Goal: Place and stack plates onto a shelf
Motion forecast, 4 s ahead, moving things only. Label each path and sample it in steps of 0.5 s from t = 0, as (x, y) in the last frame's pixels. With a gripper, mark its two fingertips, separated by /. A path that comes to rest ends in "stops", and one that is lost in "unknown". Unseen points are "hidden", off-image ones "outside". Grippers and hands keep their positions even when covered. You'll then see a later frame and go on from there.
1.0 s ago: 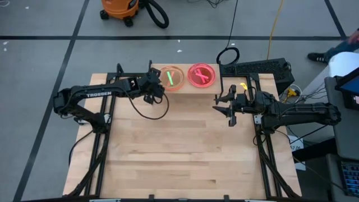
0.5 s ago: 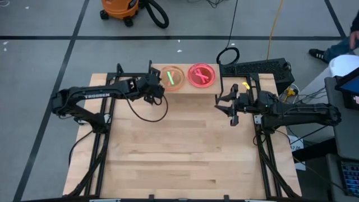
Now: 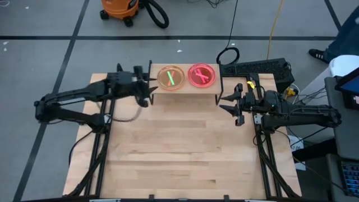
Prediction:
robot's left gripper: (157, 79)/(158, 86) (145, 98)/(145, 99) (140, 108)/(140, 108) (141, 112)/(141, 112) stops
robot's right gripper: (219, 104)/(219, 98) (223, 104)/(223, 102) (224, 110)/(224, 110) stops

